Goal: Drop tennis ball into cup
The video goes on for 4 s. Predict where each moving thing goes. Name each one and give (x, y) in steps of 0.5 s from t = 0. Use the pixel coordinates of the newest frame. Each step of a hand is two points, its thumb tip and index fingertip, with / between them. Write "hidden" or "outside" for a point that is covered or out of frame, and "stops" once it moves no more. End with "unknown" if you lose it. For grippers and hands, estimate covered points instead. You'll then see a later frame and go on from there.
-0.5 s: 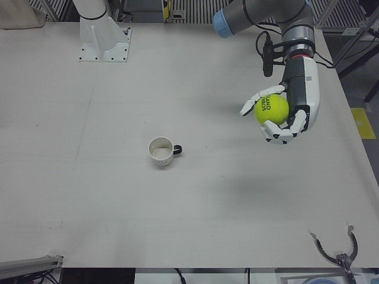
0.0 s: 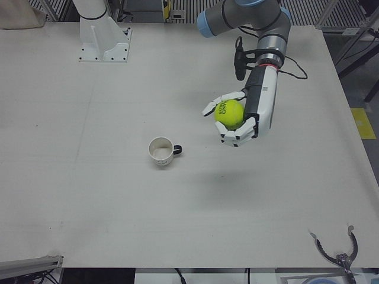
yellow tennis ball: (230, 114) (199, 118) (169, 121) (160, 124) (159, 126) (159, 131) (161, 139) (162, 148) (163, 153)
five-fingered robot hand: (204, 115)/(217, 123) (178, 117)/(187, 125) (153, 119)/(157, 127) (145, 121)/(148, 129) (145, 123)/(147, 132) (150, 124)/(152, 137) (162, 125)/(165, 145) (173, 125)/(179, 152) (179, 125)/(186, 157)

